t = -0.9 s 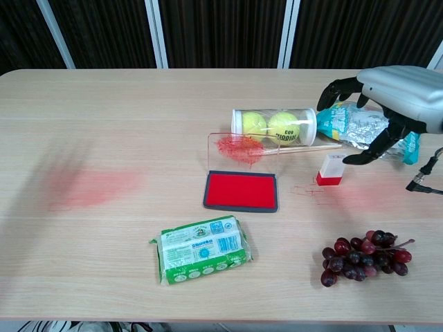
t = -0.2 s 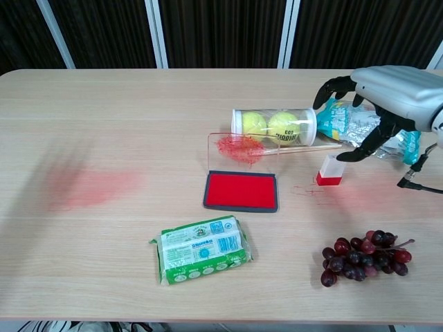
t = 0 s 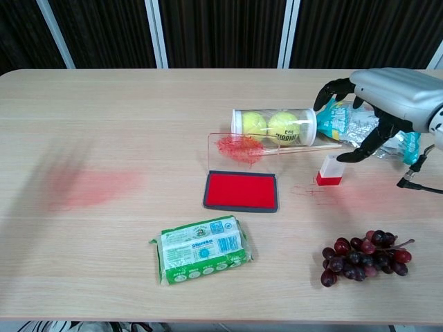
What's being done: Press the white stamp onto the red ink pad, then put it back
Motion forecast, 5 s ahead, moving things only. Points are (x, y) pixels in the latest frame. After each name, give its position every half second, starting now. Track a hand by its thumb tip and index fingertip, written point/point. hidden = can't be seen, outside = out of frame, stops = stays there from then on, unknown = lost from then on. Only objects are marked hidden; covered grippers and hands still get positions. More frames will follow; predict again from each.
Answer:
white stamp with red base: (332, 169) (332, 169) (332, 169) (332, 169) (332, 169) (331, 170) (329, 168) (318, 161) (285, 161) (255, 170) (247, 179)
robot hand with black fingers: (338, 158)/(316, 109) (339, 165)/(320, 122) (343, 174)/(331, 145) (341, 176)/(335, 155) (337, 176)/(333, 156) (334, 175)/(331, 157) (331, 172)/(328, 155) (321, 164)/(316, 147) (287, 165)/(282, 147) (257, 174)/(252, 156) (247, 183)/(244, 164)

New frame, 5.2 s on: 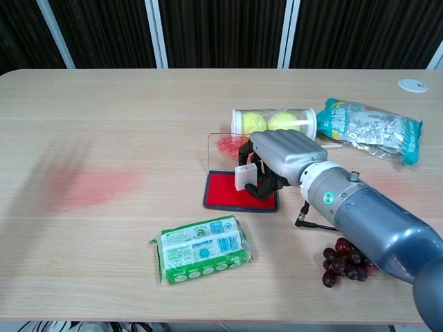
white stamp with red base: (246, 182) (241, 174) (242, 183) (265, 168) (316, 152) (329, 162) (331, 166) (334, 168) stops
robot hand with black fingers: (246, 186)/(243, 167) (242, 177)/(239, 158) (243, 187)/(239, 169) (266, 171)/(264, 153) (317, 156)/(316, 138) (331, 165)/(330, 148) (333, 169)/(332, 152) (335, 172)/(334, 154) (336, 172)/(335, 155) (337, 173)/(335, 155) (339, 175)/(331, 158)

